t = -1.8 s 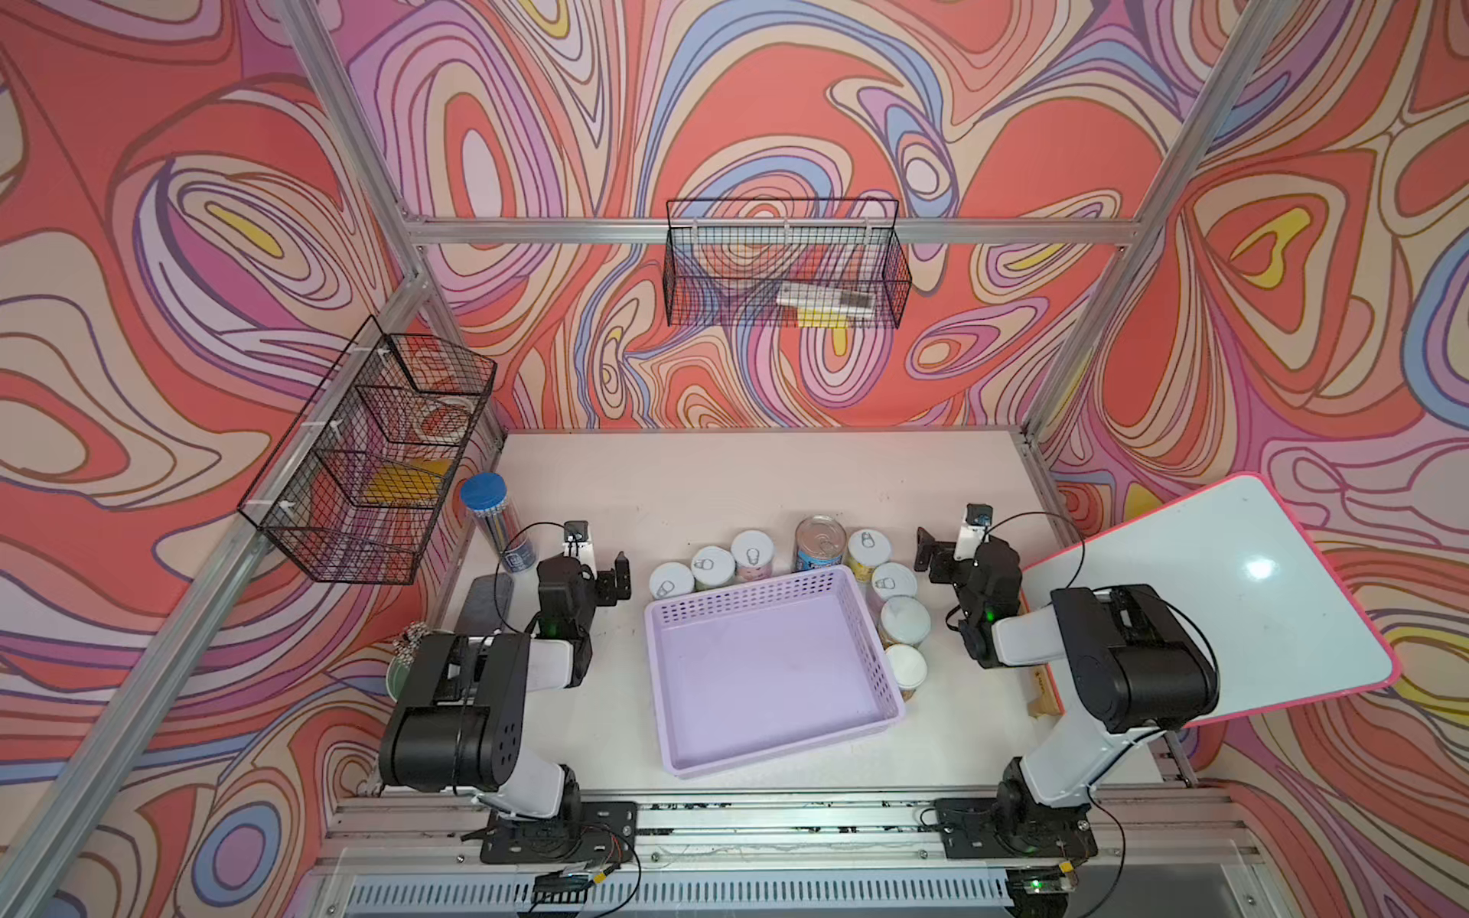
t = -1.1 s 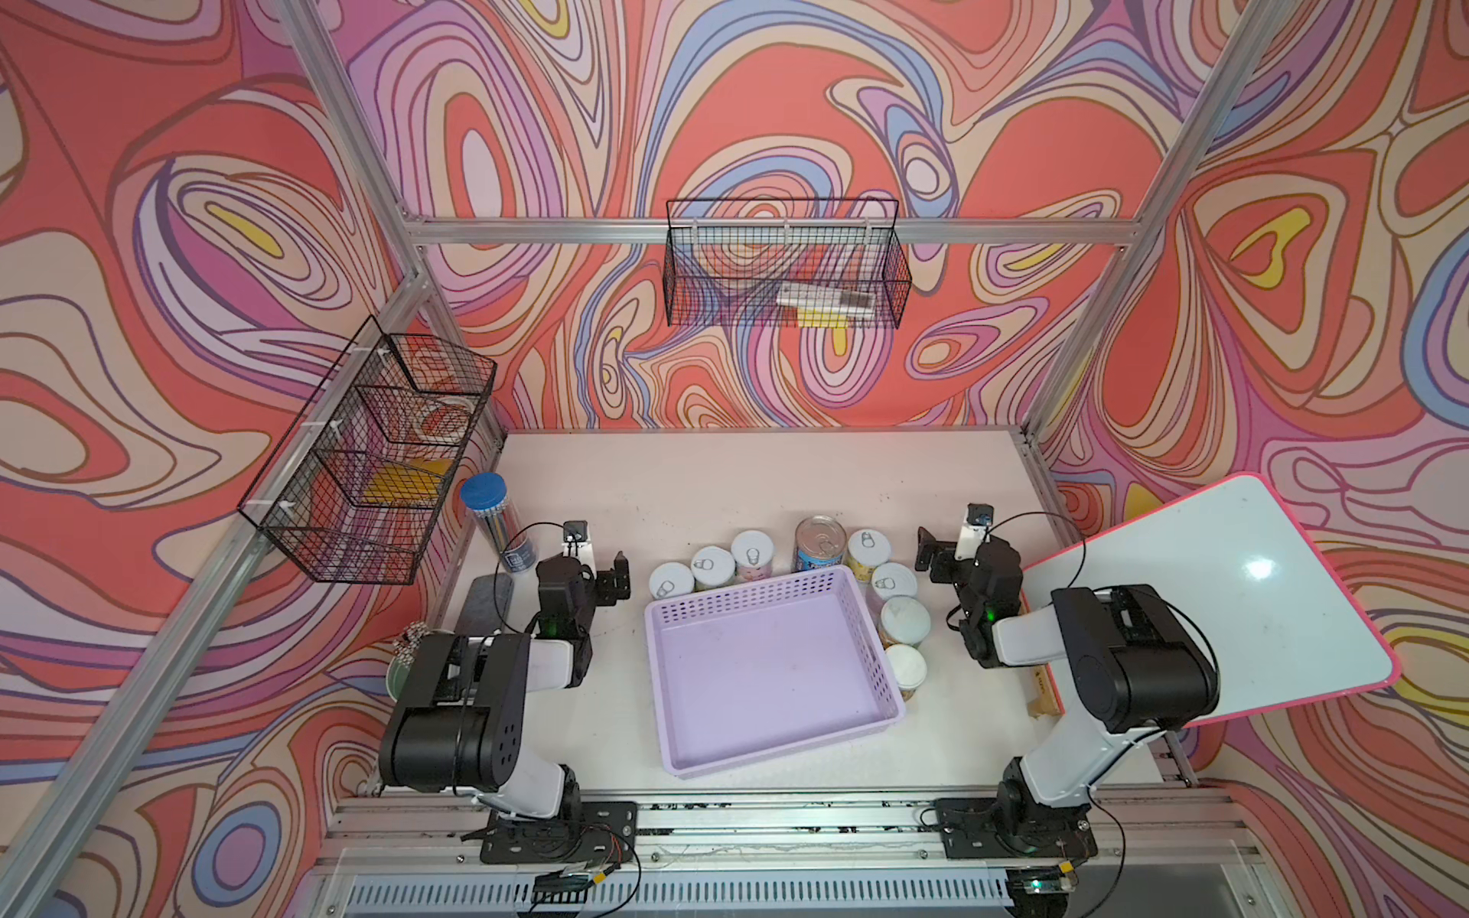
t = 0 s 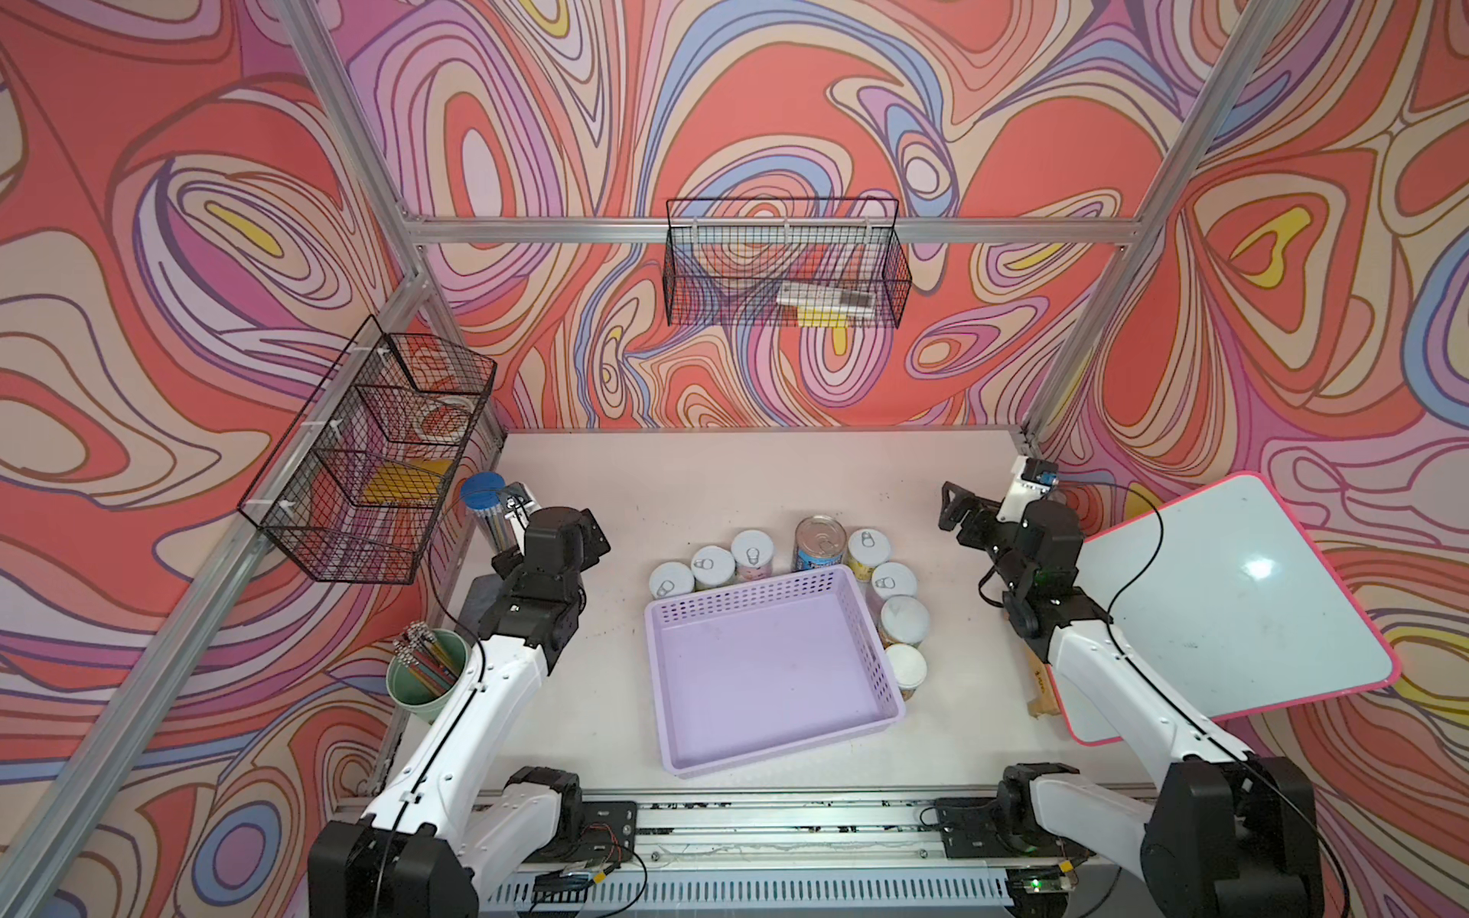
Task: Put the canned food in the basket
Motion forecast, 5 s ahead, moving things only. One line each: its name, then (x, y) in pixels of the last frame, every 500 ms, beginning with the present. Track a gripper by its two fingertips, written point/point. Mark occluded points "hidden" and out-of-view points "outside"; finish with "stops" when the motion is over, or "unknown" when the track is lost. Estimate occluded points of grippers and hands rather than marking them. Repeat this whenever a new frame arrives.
robot's left gripper: (520, 547)/(579, 517) (578, 557)/(641, 537) (642, 611)/(706, 609) (678, 650)/(733, 647) (689, 648)/(734, 640) (691, 620)/(729, 610) (706, 608)/(740, 601) (701, 605)/(751, 598) (685, 565)/(745, 565) (679, 552)/(739, 558) (676, 551)/(729, 546)
robot's right gripper: (946, 487)/(1001, 502) (910, 501)/(953, 519) (831, 556)/(878, 562) (803, 589)/(834, 592) (804, 588)/(829, 593) (804, 579)/(830, 584) (814, 569)/(840, 575) (810, 564)/(856, 574) (805, 513)/(861, 518) (797, 491)/(851, 491) (793, 493)/(845, 492)

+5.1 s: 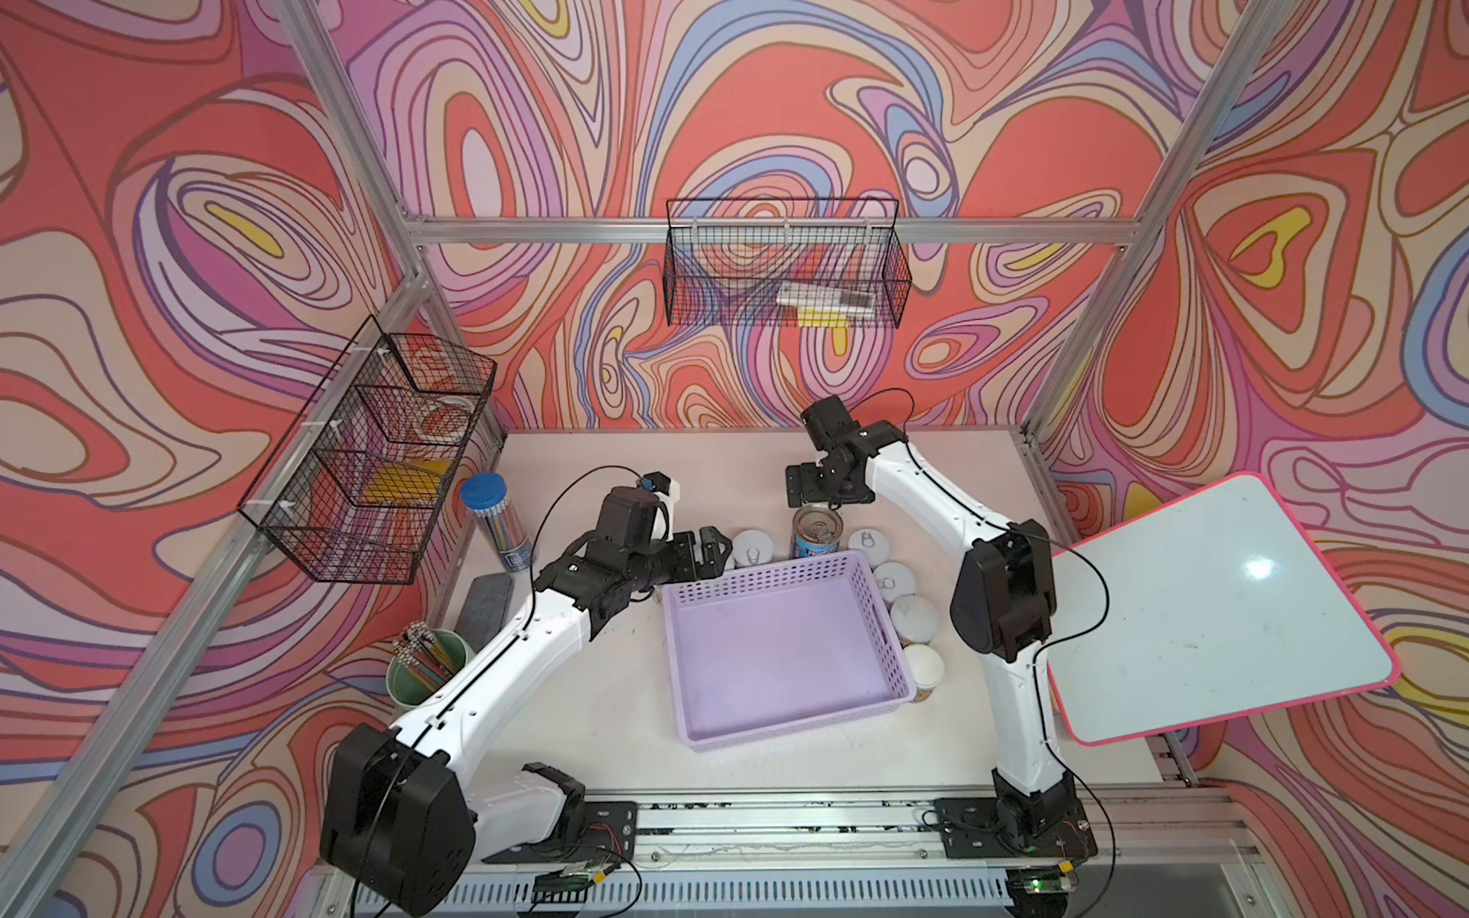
large blue-labelled can: (817, 535) (817, 535) (817, 535) (817, 535) (817, 535) (824, 526) (832, 528) (839, 574) (837, 581) stops
robot's left gripper: (679, 553)/(730, 546) (688, 556)/(736, 547) (689, 559)/(736, 550) (691, 562)/(738, 553) (690, 563)/(737, 554) (700, 552)/(752, 553) (718, 555)/(773, 566) (710, 595)/(766, 609) (712, 612)/(767, 624) (735, 597)/(788, 605) (736, 588)/(787, 590)
robot's right gripper: (794, 497)/(846, 495) (795, 507)/(847, 503) (788, 518)/(839, 513) (792, 537)/(842, 529) (794, 536)/(840, 528) (799, 521)/(847, 513) (812, 515)/(864, 506) (821, 564)/(874, 554) stops

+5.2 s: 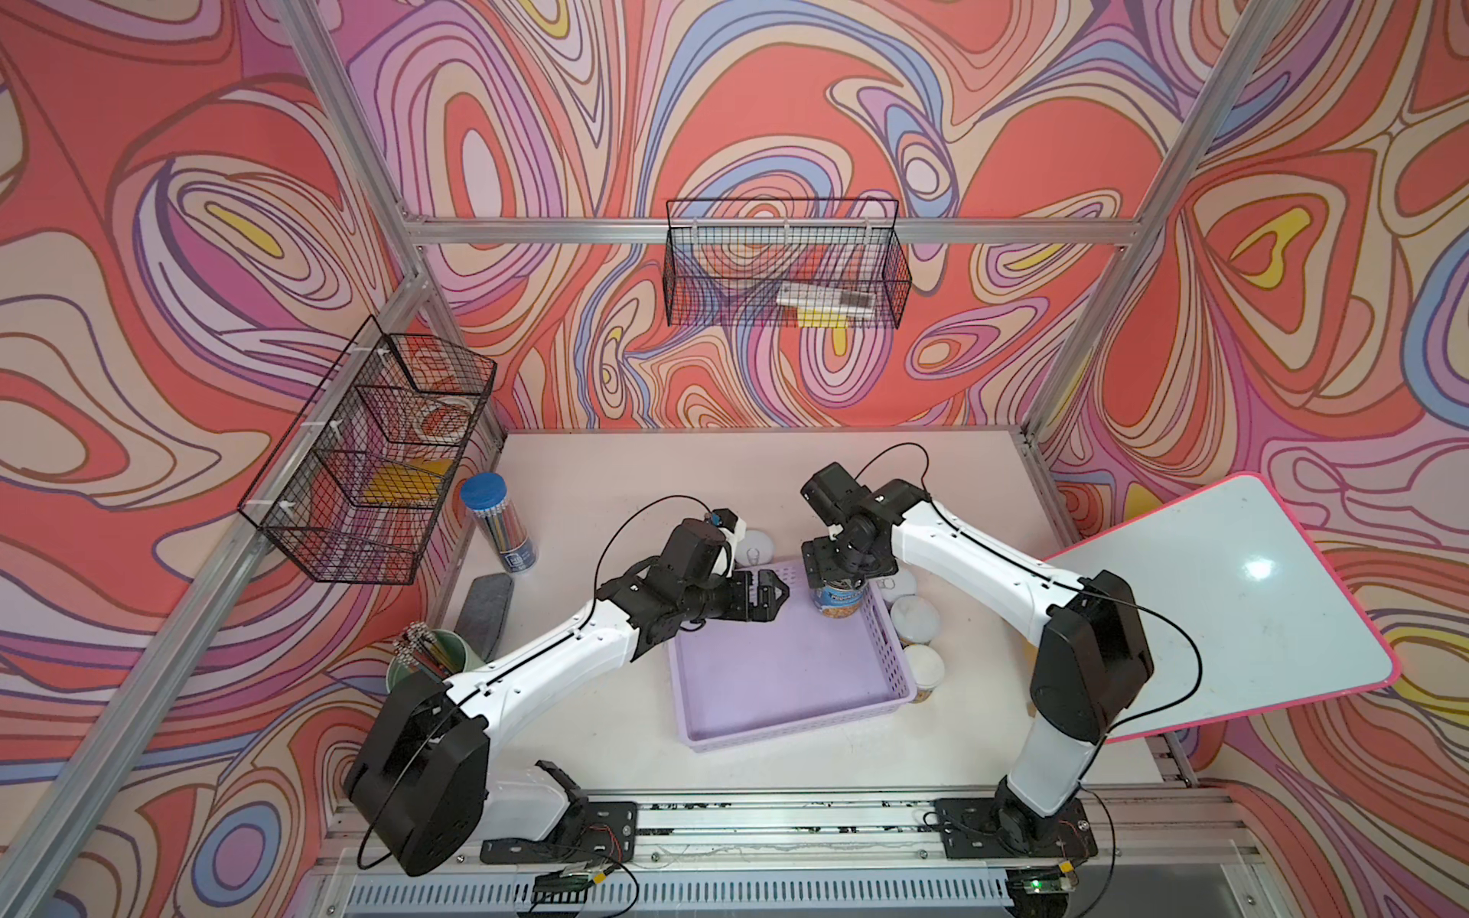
robot's left gripper: (737, 590)/(787, 592) (734, 593)/(784, 595) (729, 594)/(780, 596) (716, 576)/(772, 582) (742, 559)/(799, 580) (789, 582)/(842, 614) (821, 596)/(873, 637) (844, 569)/(895, 608) stops
robot's right gripper: (815, 575)/(866, 566) (814, 582)/(865, 574) (811, 583)/(867, 575) (809, 558)/(868, 552) (840, 560)/(902, 559) (900, 586)/(962, 599) (889, 595)/(948, 611) (892, 598)/(950, 613) (893, 606)/(951, 620) (901, 613)/(958, 626) (905, 620)/(960, 631)

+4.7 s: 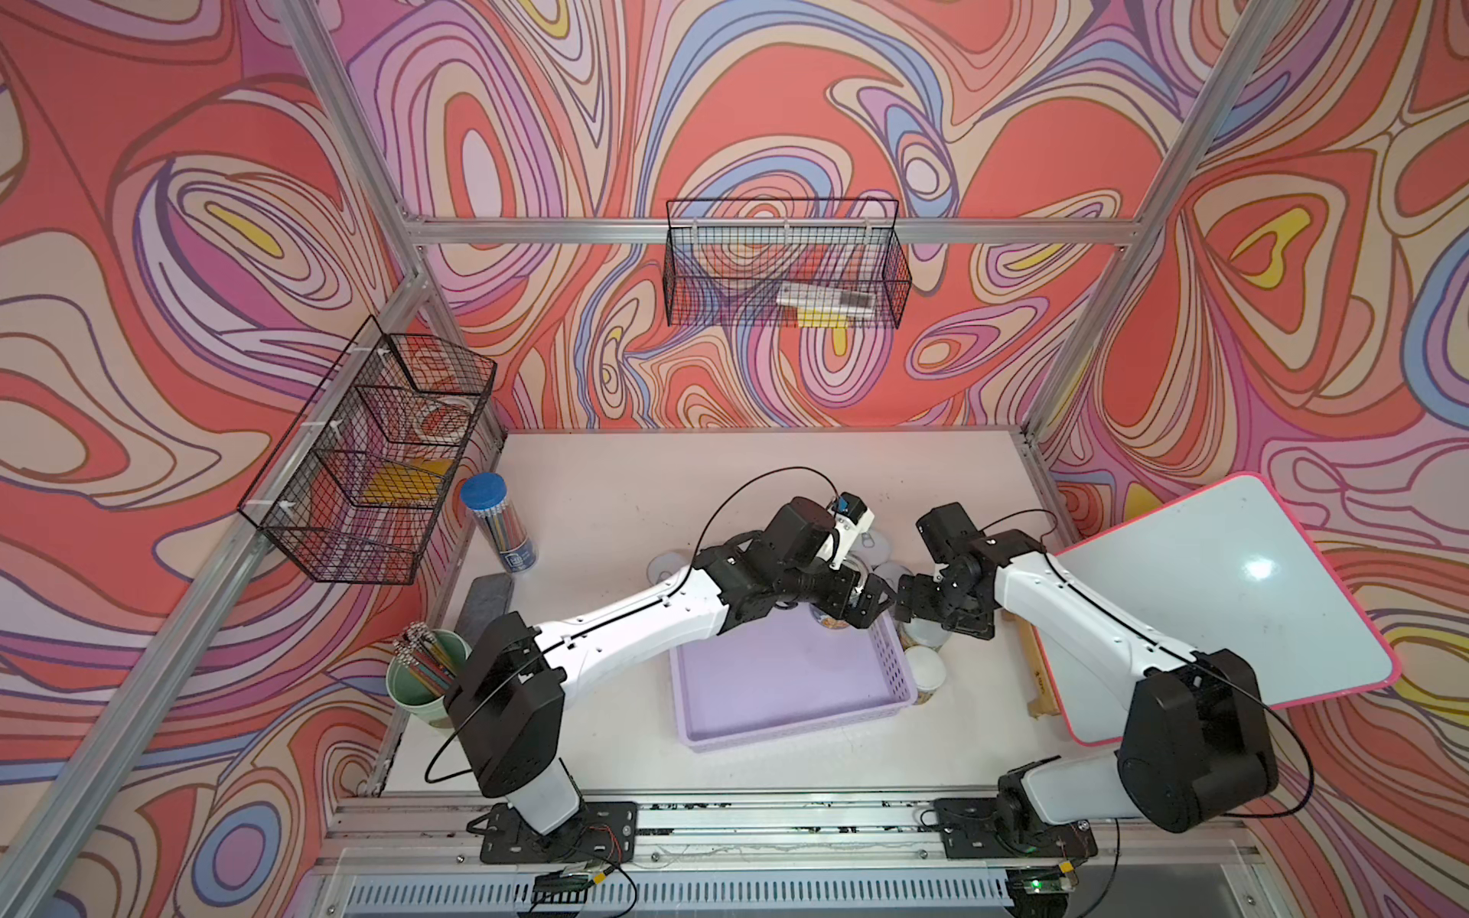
orange can with white lid: (925, 627) (931, 629) (936, 631) (943, 625) (956, 618) (907, 620) (875, 625) (857, 632) stops
robot's left gripper: (844, 571)/(894, 599) (840, 575)/(890, 603) (833, 582)/(883, 609) (826, 568)/(877, 596) (815, 564)/(868, 594) (771, 579)/(822, 595) (749, 579)/(799, 589) stops
robot's right gripper: (902, 615)/(960, 629) (909, 622)/(961, 632) (912, 624)/(961, 633) (925, 614)/(976, 622) (940, 599)/(995, 609) (883, 606)/(936, 606) (846, 611)/(898, 607) (834, 619)/(884, 615) stops

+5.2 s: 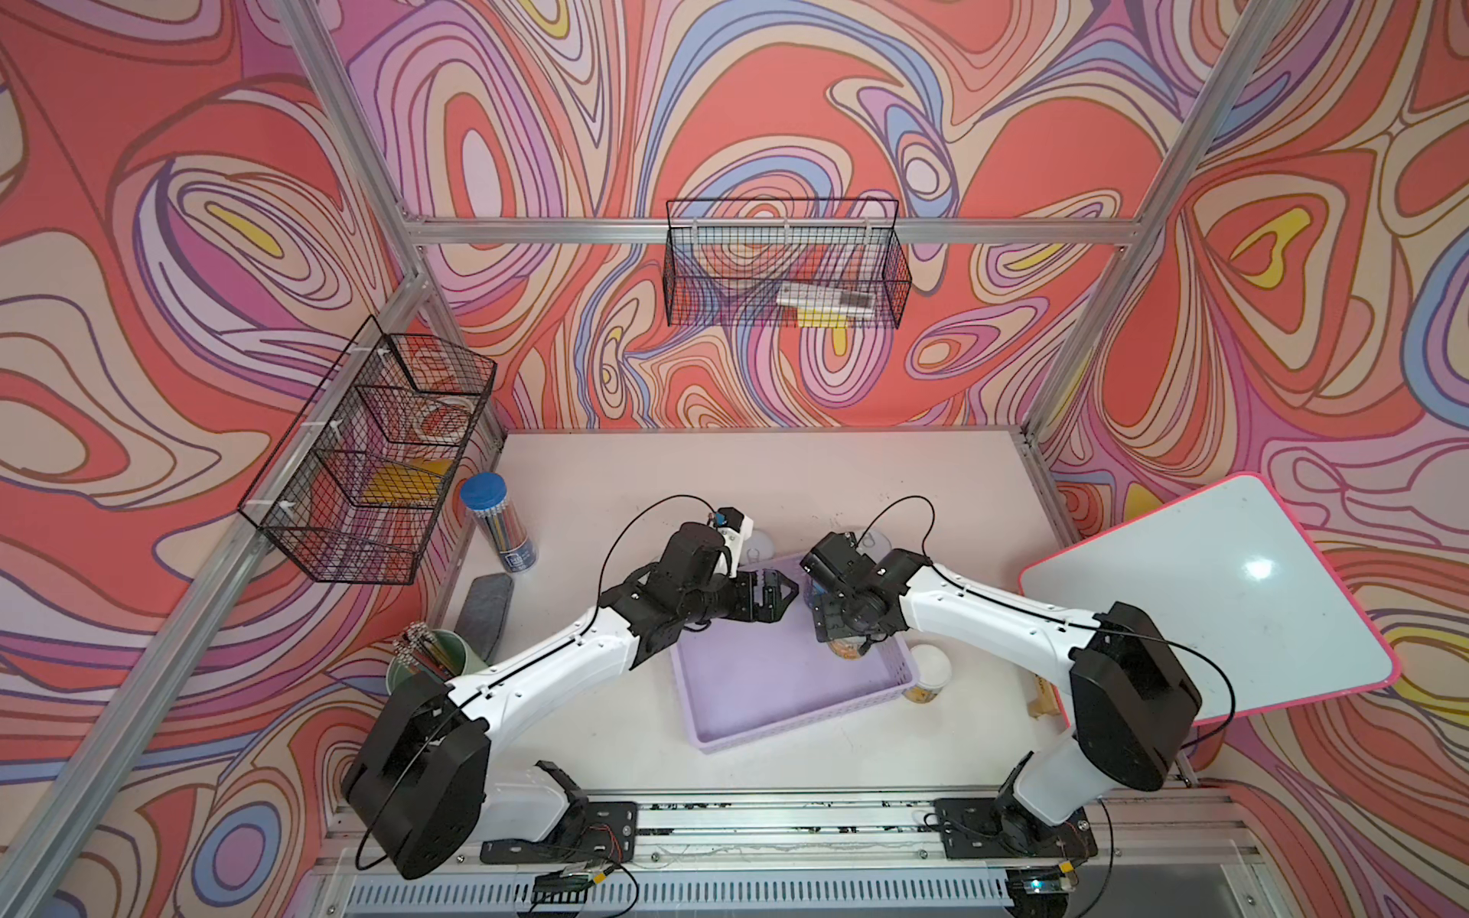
robot's left gripper: (749, 585)/(797, 590) (742, 588)/(792, 593) (779, 592)/(831, 611) (795, 596)/(847, 623) (828, 599)/(875, 644) (863, 595)/(899, 654) (879, 611)/(904, 675) (881, 613)/(903, 679) stops
robot's right gripper: (825, 621)/(877, 614) (820, 614)/(879, 608) (843, 588)/(906, 598) (879, 584)/(941, 602) (906, 601)/(966, 628) (909, 623)/(967, 659) (909, 636)/(965, 675) (918, 645)/(974, 685) (917, 659)/(972, 696) (925, 672)/(977, 706) (925, 675)/(970, 705)

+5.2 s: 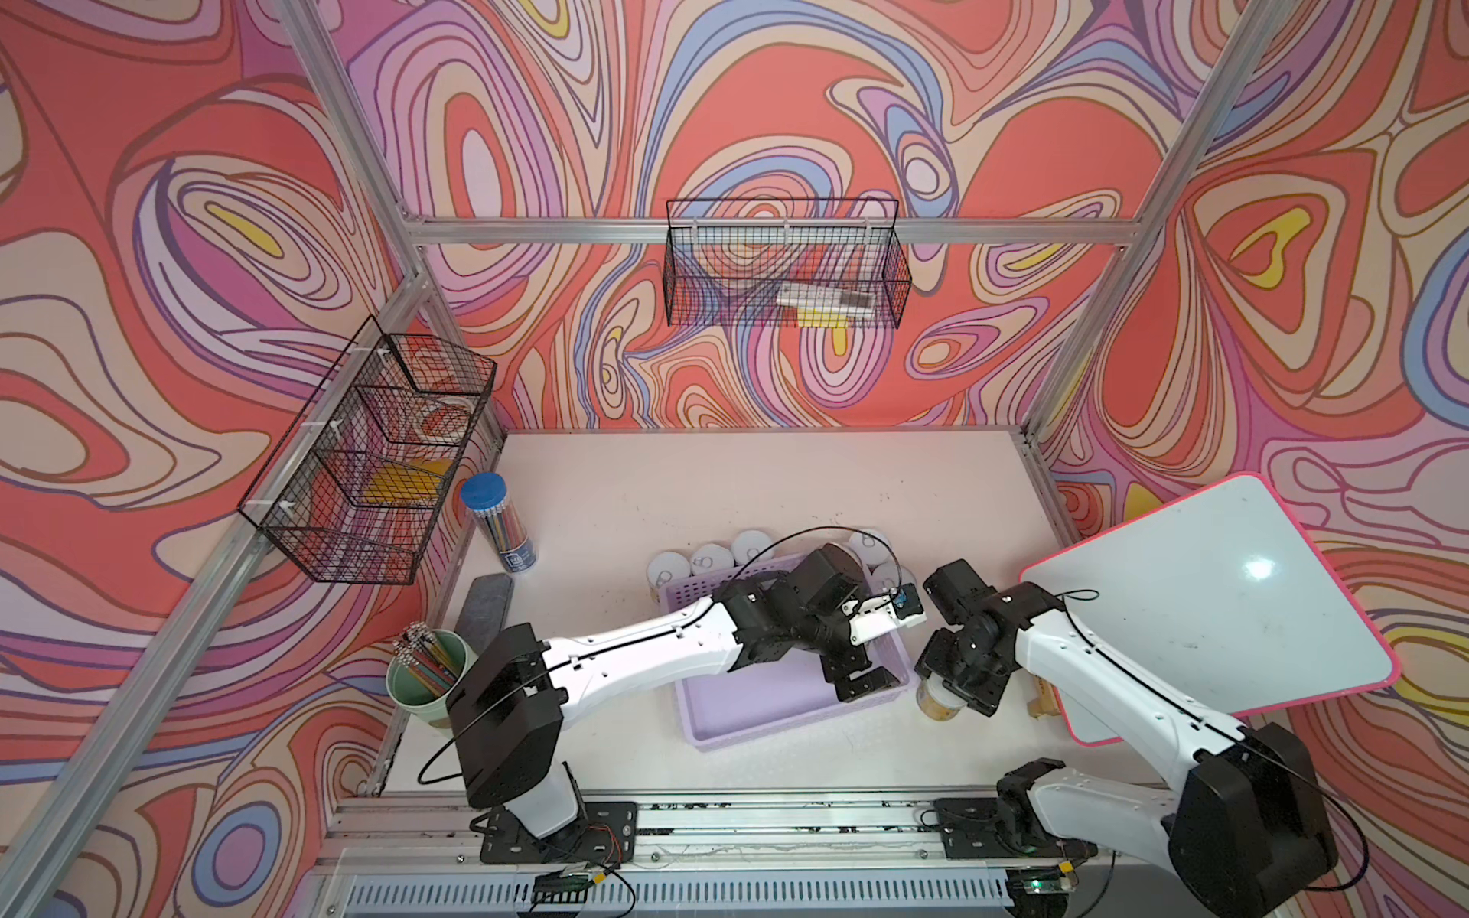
yellow can with white lid: (941, 693) (952, 668) (962, 647) (937, 640) (896, 642) (842, 657) (852, 660) (866, 663) stops
robot's left gripper: (877, 619)/(896, 685) (873, 614)/(900, 677) (861, 594)/(907, 645) (820, 612)/(870, 651) (757, 602)/(809, 621) (744, 606)/(795, 620) (740, 621)/(791, 635) (746, 632)/(797, 649) stops
robot's right gripper: (927, 677)/(968, 703) (937, 653)/(981, 679) (944, 637)/(992, 655) (931, 636)/(977, 651) (870, 642)/(916, 644) (822, 656)/(865, 654) (832, 664)/(876, 661) (848, 669)/(892, 663) (851, 674)/(894, 669) (855, 671)/(900, 668) (856, 665)/(913, 662)

